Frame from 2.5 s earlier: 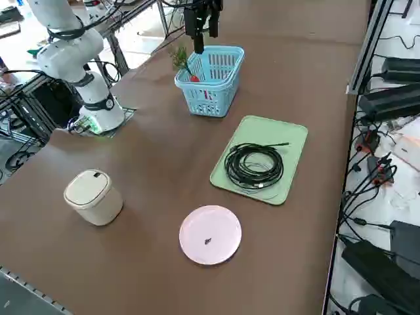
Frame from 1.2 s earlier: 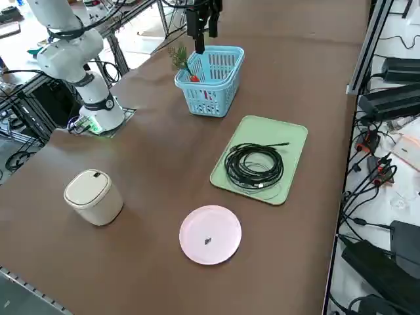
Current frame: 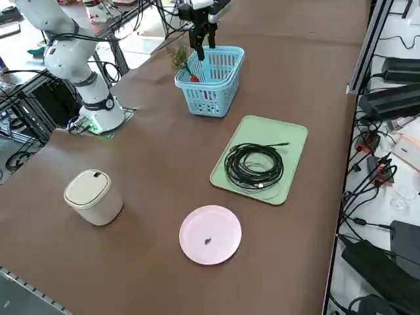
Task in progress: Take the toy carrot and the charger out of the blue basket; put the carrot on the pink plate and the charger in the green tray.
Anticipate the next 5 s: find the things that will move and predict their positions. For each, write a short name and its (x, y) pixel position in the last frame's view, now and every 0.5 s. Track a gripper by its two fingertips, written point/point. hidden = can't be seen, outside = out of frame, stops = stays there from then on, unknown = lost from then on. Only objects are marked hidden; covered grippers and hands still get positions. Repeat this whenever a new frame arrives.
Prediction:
gripper: (201, 60)/(213, 49) (198, 73)/(208, 62) (201, 78)/(211, 67) (199, 82)/(208, 71) (195, 86)/(204, 76) (192, 89)/(202, 79) (192, 90)/(201, 80) (192, 90)/(201, 81) (192, 92)/(200, 84) (194, 91)/(198, 87) (196, 89)/(200, 85)

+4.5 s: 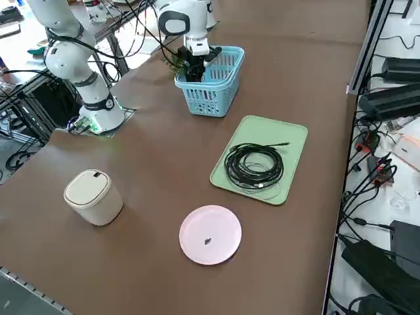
toy carrot with green leaves: (190, 78) (191, 71) (191, 64) (192, 56) (192, 45) (192, 35) (181, 56) (173, 84) (173, 131) (173, 179) (175, 197)
gripper: (194, 91)/(198, 87) (196, 89)/(200, 85) (196, 80)/(201, 76) (193, 69)/(198, 65) (194, 53)/(199, 50) (192, 52)/(198, 48) (183, 72)/(189, 65) (178, 106)/(184, 98) (182, 162)/(189, 153) (184, 202)/(190, 191) (188, 217)/(193, 207)

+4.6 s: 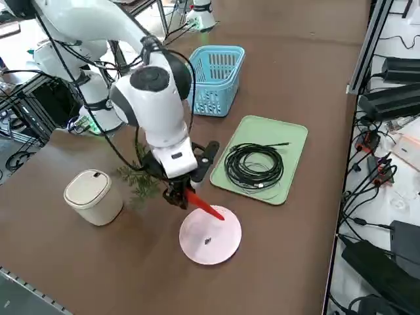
toy carrot with green leaves: (173, 190) (175, 199) (177, 208) (179, 216) (182, 222) (185, 229) (186, 232) stops
gripper: (186, 206)/(191, 196) (188, 219)/(194, 208) (192, 224)/(197, 213) (192, 227)/(197, 215) (190, 229)/(198, 212) (188, 231)/(199, 209) (187, 216)/(199, 191) (184, 145)/(200, 124) (191, 75)/(209, 63) (198, 60)/(212, 51) (202, 61)/(213, 51)

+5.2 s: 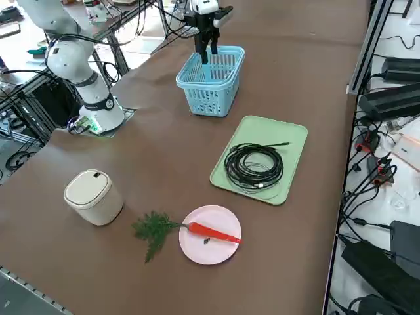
gripper: (206, 64)/(215, 54) (212, 69)/(220, 59) (216, 78)/(223, 67) (218, 82)/(224, 72) (219, 83)/(225, 73) (221, 82)/(226, 72) (222, 82)/(228, 71) (224, 83)/(230, 72) (225, 85)/(230, 75) (228, 84)/(231, 78) (229, 84)/(231, 79)

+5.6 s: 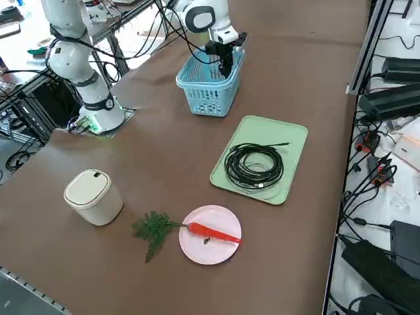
pale blue charger with white cable: hidden hidden (217, 78) (209, 64) (202, 49) (199, 32) (207, 37) (219, 52) (232, 70) (244, 89) (242, 107)
gripper: (230, 82)/(230, 82) (227, 79)/(228, 78) (223, 68)/(223, 68) (214, 53)/(214, 52) (204, 29)/(204, 29) (202, 6)/(203, 6) (215, 13)/(215, 13) (230, 30)/(230, 29) (242, 57)/(243, 57) (251, 76)/(251, 76) (251, 99)/(251, 99)

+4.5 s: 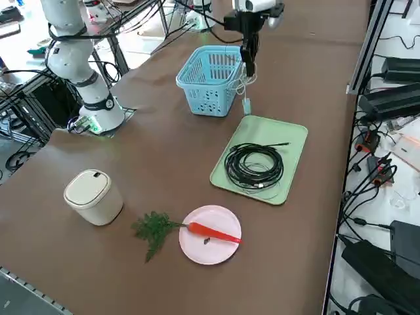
pale blue charger with white cable: (244, 89) (242, 107) (247, 119) (258, 122) (266, 128) (272, 135) stops
gripper: (251, 76)/(251, 76) (251, 99)/(251, 99) (253, 108)/(253, 108) (264, 106)/(265, 105) (269, 110)/(270, 100) (271, 108)/(272, 93) (263, 78)/(267, 62) (232, 46)/(241, 30) (218, 43)/(228, 28) (212, 52)/(223, 37) (209, 53)/(220, 38)

